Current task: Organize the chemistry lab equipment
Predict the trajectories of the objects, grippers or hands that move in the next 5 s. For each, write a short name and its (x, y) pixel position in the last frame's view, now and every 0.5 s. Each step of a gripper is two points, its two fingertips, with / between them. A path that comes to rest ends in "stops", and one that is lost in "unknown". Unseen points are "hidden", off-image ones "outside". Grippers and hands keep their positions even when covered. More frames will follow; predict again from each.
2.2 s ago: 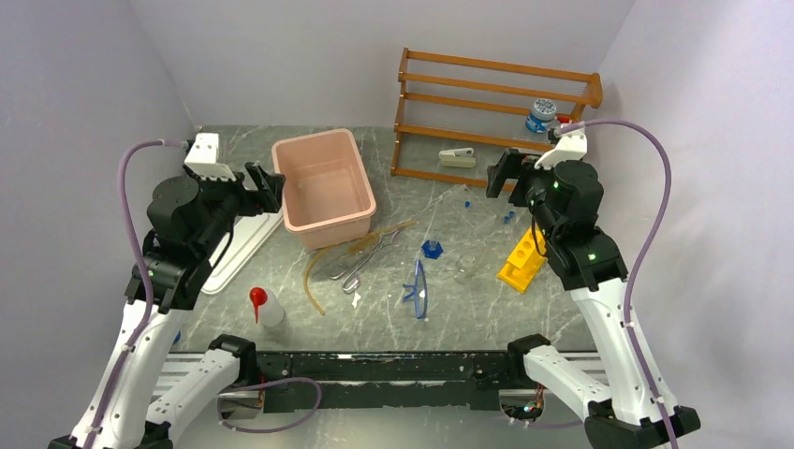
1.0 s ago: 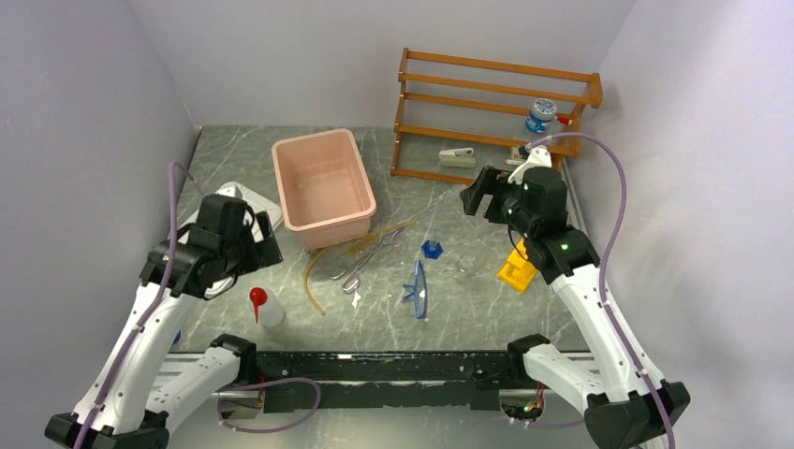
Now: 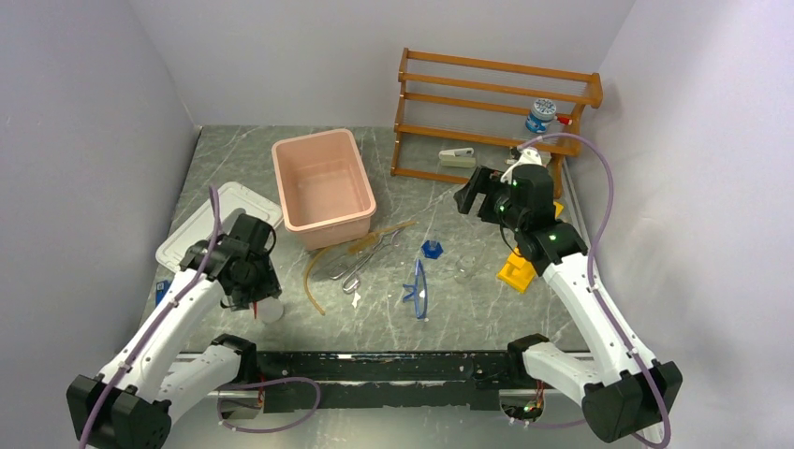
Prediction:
wash bottle with red nozzle: (267, 308) (272, 210) (293, 179) (311, 176) (302, 174) stops
robot's left gripper: (252, 304)/(275, 295) (249, 205)/(273, 196) (301, 168)/(322, 165) (303, 177)/(322, 173) (294, 177)/(313, 171) (291, 170)/(315, 163) (285, 148)/(313, 140) (336, 137)/(366, 143) (415, 201)/(434, 216) (451, 255)/(472, 275) (463, 252)/(488, 270)
robot's right gripper: (457, 194)/(488, 201) (455, 187)/(486, 194) (452, 186)/(483, 194) (450, 187)/(481, 194) (449, 185)/(480, 193) (449, 184)/(480, 191) (452, 183)/(483, 191) (467, 187)/(499, 197) (476, 211)/(506, 224) (492, 236)/(513, 246) (522, 219)/(541, 237)

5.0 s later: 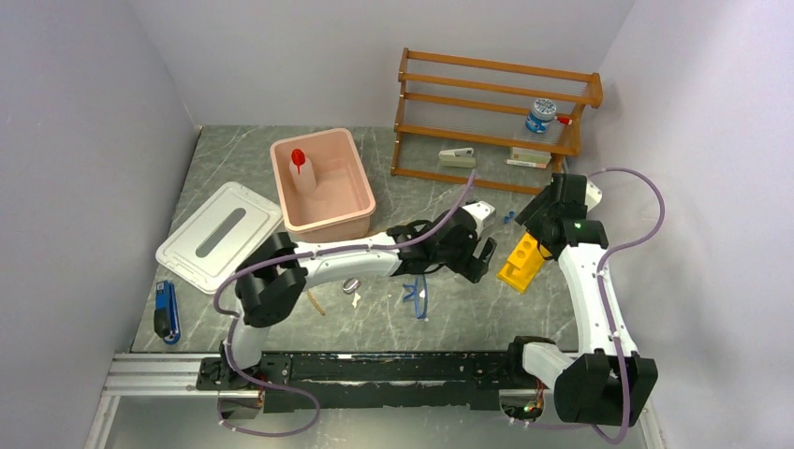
robot's left gripper: (462, 253)/(487, 271) (457, 263)/(478, 277) (460, 265)/(473, 275) (461, 218)/(478, 229) (339, 164)/(357, 163) (318, 196)/(334, 193) (306, 206)/(321, 201) (299, 208)/(322, 200) (294, 181)/(320, 171) (316, 140)/(343, 139) (361, 163)/(384, 177)
robot's right gripper: (523, 220)/(541, 237) (520, 218)/(539, 237) (521, 217)/(539, 236) (517, 218)/(535, 236) (514, 197)/(533, 213) (475, 166)/(496, 177) (467, 160)/(489, 171) (463, 156)/(485, 166) (461, 156)/(483, 166) (450, 170)/(475, 176) (420, 210)/(447, 210)

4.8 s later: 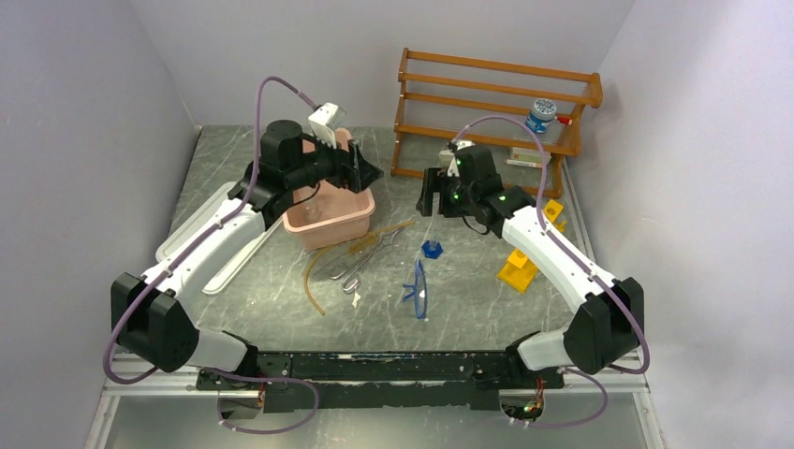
graduated cylinder with blue base: (433, 238) (433, 238) (432, 227) (423, 203) (401, 208) (392, 215) (391, 214) (347, 179) (343, 194) (347, 198) (351, 198)
robot's left gripper: (358, 160)/(381, 171) (362, 165)/(383, 179) (375, 174)/(394, 189) (385, 179)/(401, 196) (405, 197)/(411, 213) (410, 211)/(411, 216) (407, 201)/(409, 206) (341, 153)/(347, 152) (341, 187)/(347, 185) (345, 196)/(351, 194) (340, 193)/(356, 189)
robot's right gripper: (419, 205)/(448, 205) (423, 223)/(440, 222) (436, 219)/(443, 219) (432, 178)/(439, 178) (411, 189)/(416, 187) (408, 195)/(412, 192) (410, 172)/(432, 169) (435, 146)/(461, 149) (436, 156)/(462, 161) (435, 158)/(461, 163) (439, 168)/(465, 173)

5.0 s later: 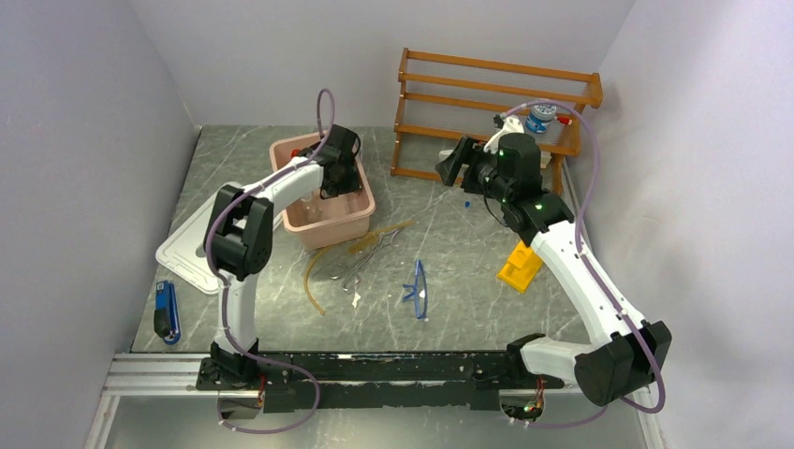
blue safety glasses: (418, 290) (418, 290) (418, 290) (418, 290) (418, 289) (415, 256) (411, 213) (382, 172) (359, 185) (347, 193) (347, 193)
robot's left gripper: (340, 194)/(356, 191) (342, 150)/(367, 149) (407, 252)/(425, 259) (390, 253)/(408, 258) (388, 251)/(406, 256) (379, 249)/(406, 254) (385, 228)/(407, 232) (305, 139)/(338, 134) (251, 139)/(290, 129) (269, 146)/(307, 139) (274, 152)/(309, 145)
robot's right gripper: (438, 166)/(465, 171) (437, 198)/(460, 205) (442, 228)/(462, 239) (413, 274)/(426, 276) (411, 273)/(416, 273) (408, 263)/(408, 263) (406, 214)/(406, 214) (372, 154)/(372, 154) (317, 161)/(317, 161) (331, 174)/(331, 174) (335, 181)/(338, 180)

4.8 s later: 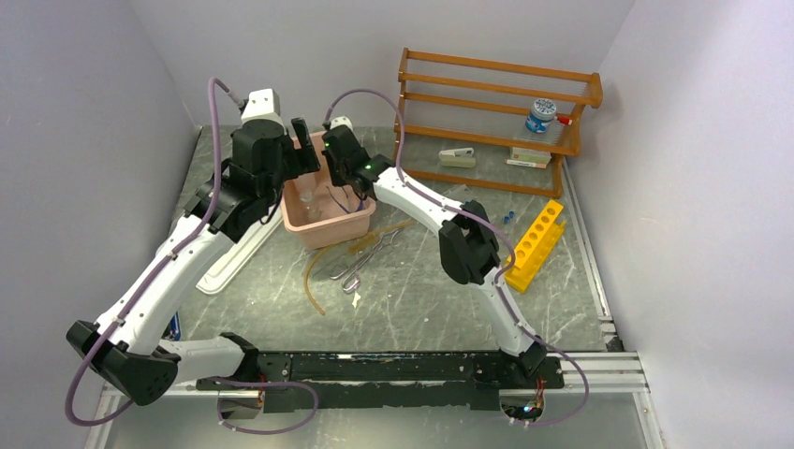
small clear glass funnel: (396, 252) (396, 252) (396, 252) (396, 252) hidden hidden hidden hidden hidden (423, 177) (408, 176)
robot's left gripper: (274, 152)/(310, 146) (272, 152)/(308, 145) (274, 152)/(312, 145) (311, 159)/(346, 170) (342, 182)/(366, 201) (337, 179)/(364, 197) (333, 177)/(361, 194) (331, 176)/(360, 193) (338, 183)/(366, 198) (367, 198)/(390, 207) (387, 202)/(400, 206)
robot's right gripper: (336, 174)/(337, 174) (333, 188)/(342, 186) (325, 161)/(342, 159) (399, 177)/(415, 184) (388, 240)/(398, 247) (386, 241)/(391, 245) (388, 246)/(393, 250) (391, 247)/(393, 249) (412, 229)/(413, 230) (423, 195)/(425, 195) (398, 175)/(399, 175)

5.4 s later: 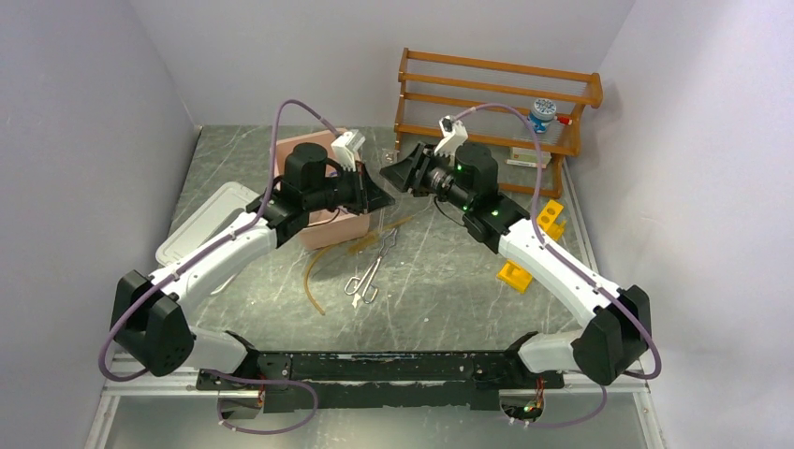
metal crucible tongs: (372, 269) (372, 269) (372, 269) (372, 269) (372, 269) (372, 269) (372, 269) (372, 269) (376, 271) (384, 272) (388, 270)
small clear glass funnel: (390, 175) (338, 149) hidden hidden hidden (328, 203) hidden hidden hidden hidden hidden
robot's left gripper: (393, 200)/(393, 200) (347, 167)/(348, 167) (334, 195)/(335, 195) (331, 209)/(331, 209) (328, 205)/(339, 203) (327, 165)/(349, 163) (337, 186)/(359, 194) (339, 191)/(360, 201) (340, 192)/(361, 202) (350, 202)/(370, 212) (377, 233)/(395, 241)
robot's right gripper: (382, 170)/(392, 171) (383, 155)/(400, 158) (392, 159)/(410, 164) (394, 162)/(411, 167) (395, 163)/(412, 168) (402, 197)/(420, 204) (385, 239)/(402, 243) (389, 236)/(402, 241) (391, 231)/(397, 233) (399, 235)/(403, 236) (407, 219)/(410, 220)

